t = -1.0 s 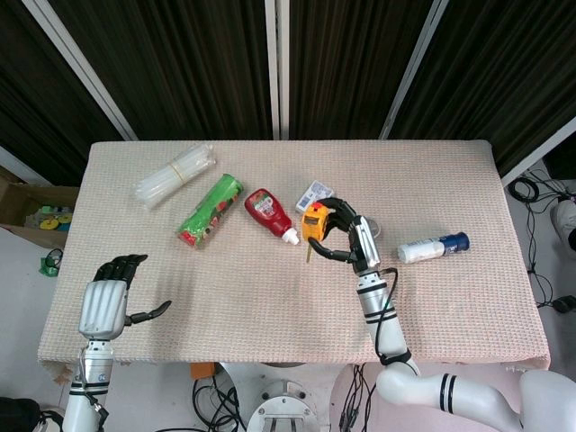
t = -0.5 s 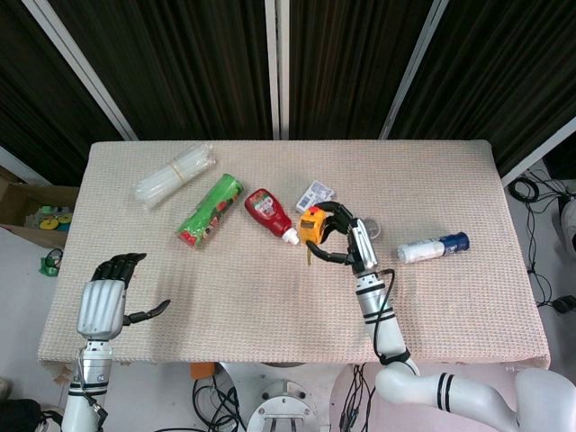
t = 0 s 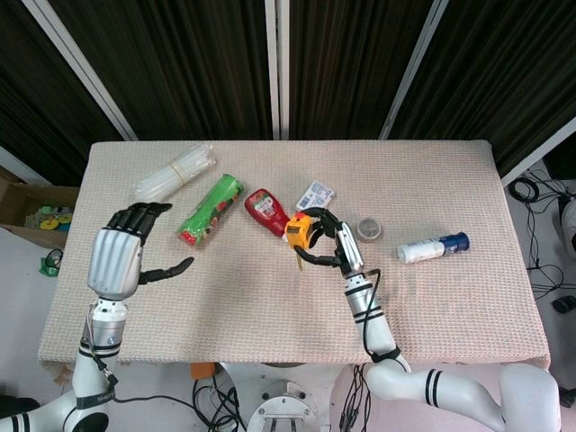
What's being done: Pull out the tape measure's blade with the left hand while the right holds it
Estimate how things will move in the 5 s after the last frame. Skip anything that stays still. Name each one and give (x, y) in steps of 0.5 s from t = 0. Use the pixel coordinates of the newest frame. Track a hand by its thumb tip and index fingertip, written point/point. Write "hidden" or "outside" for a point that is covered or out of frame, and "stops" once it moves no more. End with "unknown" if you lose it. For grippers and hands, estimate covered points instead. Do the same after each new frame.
yellow tape measure: (299, 231) (278, 234) (263, 234) (261, 236) (262, 237) (262, 238) (262, 238) (263, 238) (265, 238) (281, 241) (318, 254)
left robot hand: (193, 258)/(171, 205) (240, 246)/(226, 213) (258, 247)/(246, 220) (257, 244)/(248, 220) (254, 242)/(247, 220) (252, 238)/(246, 223) (250, 231)/(244, 224) (246, 225)/(241, 224) (238, 221)/(236, 220) (203, 200)/(203, 195) (152, 167)/(153, 163)
right robot hand: (295, 247)/(301, 212) (275, 249)/(281, 214) (260, 250)/(264, 215) (259, 252)/(263, 217) (258, 252)/(263, 218) (258, 252)/(263, 218) (259, 253)/(263, 218) (260, 253)/(263, 218) (262, 252)/(265, 218) (278, 257)/(283, 223) (316, 268)/(320, 237)

